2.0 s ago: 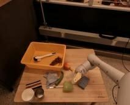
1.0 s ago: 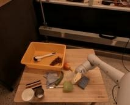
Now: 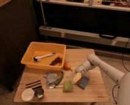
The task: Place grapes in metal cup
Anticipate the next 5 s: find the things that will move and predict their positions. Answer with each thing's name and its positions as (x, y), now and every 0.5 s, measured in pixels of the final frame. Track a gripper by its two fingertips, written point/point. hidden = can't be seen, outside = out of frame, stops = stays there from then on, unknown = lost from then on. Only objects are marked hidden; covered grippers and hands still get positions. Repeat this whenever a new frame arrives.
robot's right gripper: (71, 82)/(66, 77) (71, 79)/(66, 72) (71, 76)/(65, 65) (68, 74)/(62, 59) (68, 74)/(62, 59) (68, 73)/(62, 58) (67, 63)/(61, 48) (59, 57)/(52, 45) (59, 54)/(52, 44) (57, 58)/(51, 49) (58, 62)/(53, 52)

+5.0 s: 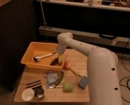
robot's right gripper: (58, 62)/(53, 52) (58, 64)/(53, 54) (55, 62)/(52, 56) (51, 57)/(51, 56) (51, 55)/(48, 51) (55, 60)/(49, 51) (57, 63)/(51, 53) (57, 63)/(52, 53) (58, 64)/(53, 56) (55, 62)/(53, 60) (52, 60)/(52, 60)

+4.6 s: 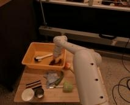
bunch of dark red grapes: (56, 62) (54, 60) (52, 61) (49, 67) (47, 75) (44, 78) (42, 86) (41, 93) (41, 94) (41, 94) (40, 94)
robot's right gripper: (54, 61)/(53, 61) (52, 59)/(52, 59) (52, 55)/(51, 54) (48, 63)/(48, 63) (47, 69)/(47, 69) (44, 75)/(43, 74) (39, 86)/(38, 86) (39, 90)/(38, 89) (39, 92)/(38, 92) (38, 92)/(37, 91) (38, 91)/(37, 90)

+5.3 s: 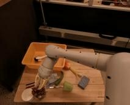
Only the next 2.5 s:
bunch of dark red grapes: (39, 92) (39, 92) (41, 92) (41, 92) (41, 93) (43, 94)
robot's right gripper: (37, 89)/(36, 88) (37, 88)/(36, 88) (40, 87)/(39, 87) (40, 88)/(39, 87) (44, 91)/(35, 86) (47, 93)/(34, 86)

